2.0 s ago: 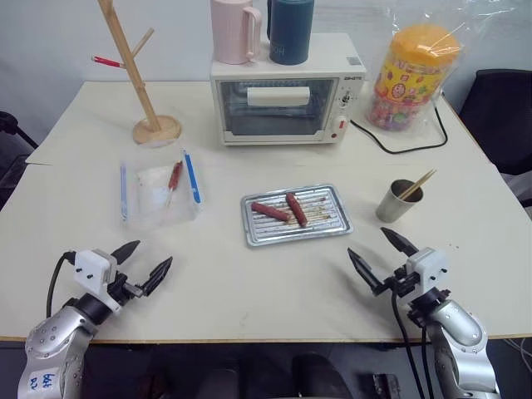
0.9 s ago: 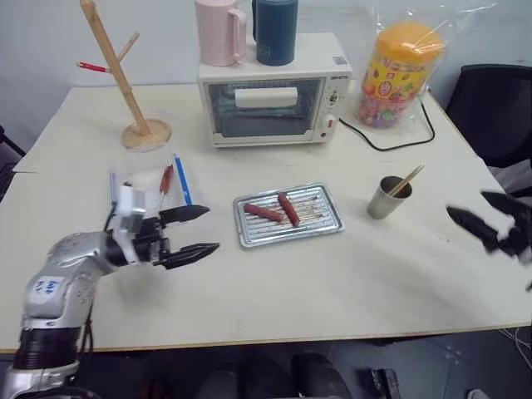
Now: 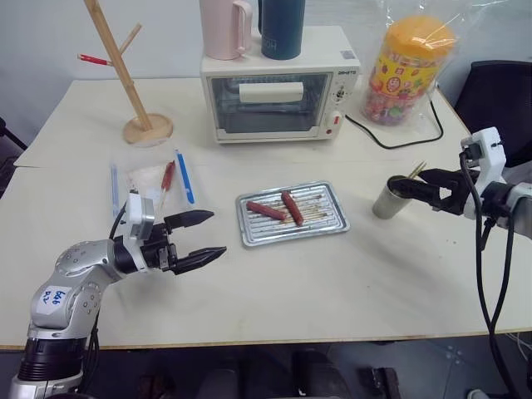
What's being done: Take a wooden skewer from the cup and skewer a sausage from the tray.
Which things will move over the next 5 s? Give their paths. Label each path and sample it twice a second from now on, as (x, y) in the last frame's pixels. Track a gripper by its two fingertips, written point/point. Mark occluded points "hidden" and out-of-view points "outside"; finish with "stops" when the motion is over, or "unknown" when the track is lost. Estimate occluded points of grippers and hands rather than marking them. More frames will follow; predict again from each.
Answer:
wooden skewer: (403, 186) (399, 185) (395, 184) (393, 184) (398, 171) (376, 139) (305, 145) (294, 154) (275, 168) (189, 216) (170, 232)
left gripper: (214, 214)/(227, 248) (215, 212)/(229, 246) (216, 212)/(229, 246) (216, 212)/(229, 247) (217, 211)/(230, 246) (234, 190)/(250, 224) (264, 158)/(283, 189) (280, 156)/(293, 175) (267, 171)/(271, 176) (188, 215)/(190, 219) (169, 231)/(172, 235)
right gripper: (389, 184)/(417, 174) (384, 182)/(409, 170) (384, 176)/(403, 168) (386, 171)/(396, 167) (396, 153)/(401, 150) (386, 109)/(390, 107) (323, 111)/(327, 109) (308, 127)/(312, 125) (319, 158)/(326, 151) (357, 242)/(380, 217) (329, 234)/(350, 209)

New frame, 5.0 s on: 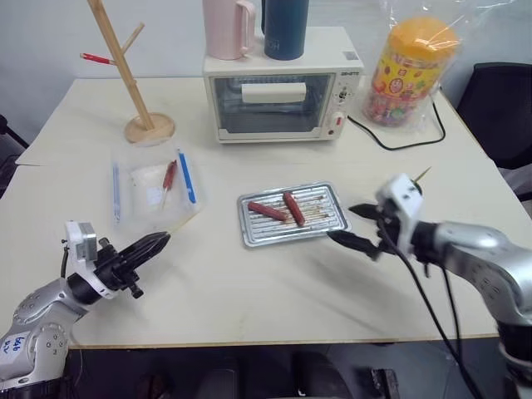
wooden skewer: (169, 234) (178, 234) (178, 234) (180, 232) (188, 235) (211, 250) (232, 251) (239, 247) stops
red sausage: (293, 209) (291, 208) (291, 208) (289, 208) (296, 212) (313, 229) (317, 248) (315, 246) stops
left gripper: (168, 232)/(170, 236) (179, 233)/(181, 236) (179, 233)/(181, 236) (181, 230)/(183, 233) (190, 233)/(192, 237) (214, 247)/(216, 253) (235, 247)/(235, 253) (242, 243)/(242, 250) stops
right gripper: (327, 234)/(348, 209) (290, 227)/(309, 209) (291, 220)/(302, 209) (293, 216)/(299, 208) (301, 219)/(307, 210) (323, 235)/(325, 224) (324, 254)/(325, 243) stops

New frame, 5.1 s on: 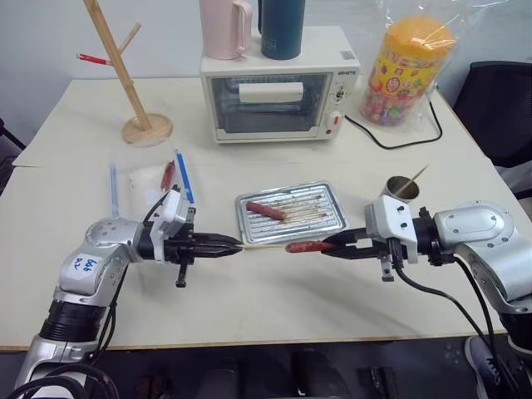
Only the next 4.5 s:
wooden skewer: (240, 246) (236, 247) (240, 248) (243, 249) (239, 249) (243, 250) (249, 249) (255, 249) (253, 241) (179, 185)
red sausage: (313, 246) (314, 249) (313, 248) (312, 246) (312, 250) (311, 249) (304, 249) (295, 250) (294, 240) (208, 161)
left gripper: (243, 243)/(243, 249) (239, 244)/(239, 250) (243, 245)/(243, 251) (245, 247)/(245, 252) (242, 246)/(242, 251) (245, 247)/(245, 253) (251, 246)/(251, 252) (258, 246)/(258, 252) (255, 238)/(254, 244) (178, 183)/(180, 188)
right gripper: (321, 253)/(322, 241) (322, 255)/(323, 244) (321, 254)/(322, 243) (320, 253)/(320, 241) (320, 256)/(321, 244) (319, 256)/(320, 244) (312, 255)/(313, 243) (303, 257)/(304, 245) (313, 263)/(311, 229) (350, 229)/(372, 186)

